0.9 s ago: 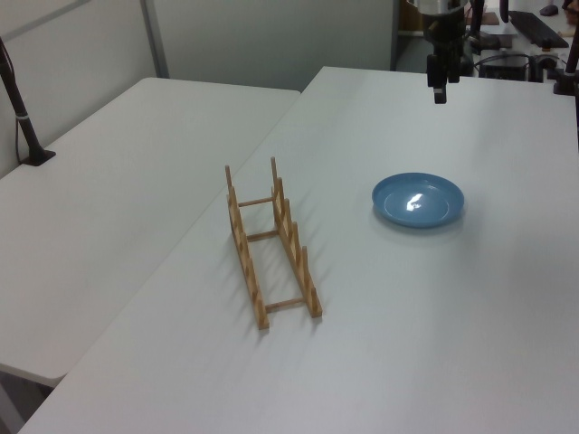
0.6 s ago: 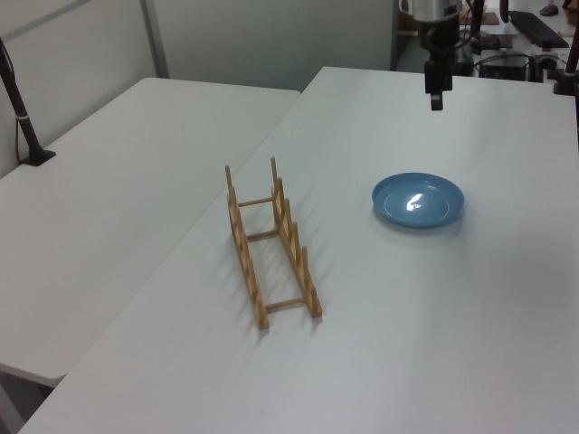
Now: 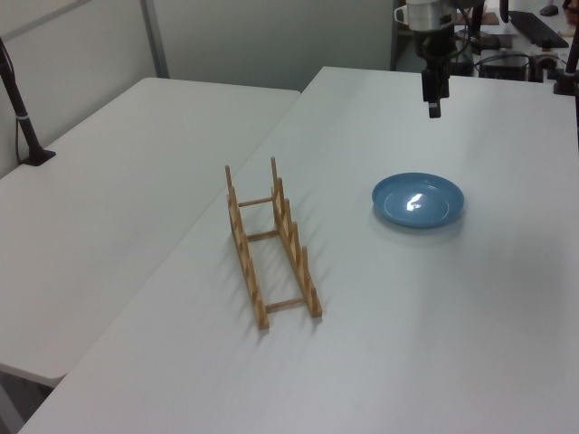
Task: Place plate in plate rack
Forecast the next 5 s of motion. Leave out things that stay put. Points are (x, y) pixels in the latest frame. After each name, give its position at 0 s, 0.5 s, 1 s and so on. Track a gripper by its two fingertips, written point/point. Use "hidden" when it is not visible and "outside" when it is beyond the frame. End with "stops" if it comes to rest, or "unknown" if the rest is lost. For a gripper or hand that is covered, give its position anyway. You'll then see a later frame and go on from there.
blue plate: (418, 200) (418, 200) (418, 200) (418, 200) (418, 200) (413, 200) (408, 198) (379, 142) (337, 122) (298, 103) (273, 113)
gripper: (444, 100)/(436, 118) (437, 119)/(433, 133) (422, 148)/(419, 162) (416, 166)/(415, 176) (415, 174)/(414, 181) (414, 178)/(414, 180) (412, 175)/(412, 176) (386, 116)/(386, 117) (357, 82)/(356, 83) (329, 63)/(327, 65) (304, 68)/(303, 70)

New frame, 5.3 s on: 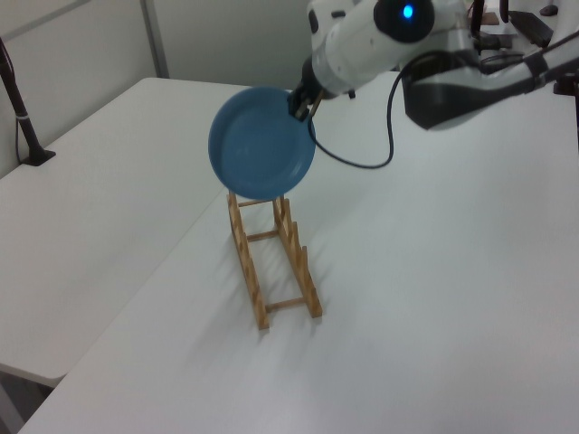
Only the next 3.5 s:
blue plate: (262, 143) (263, 171) (267, 201) (270, 218) stops
gripper: (294, 97)/(293, 99) (291, 126)/(291, 128) (293, 158)/(293, 160) (295, 165)/(292, 175) (311, 153)/(283, 185) (348, 164)/(323, 189) (404, 118)/(387, 139) (436, 95)/(422, 113)

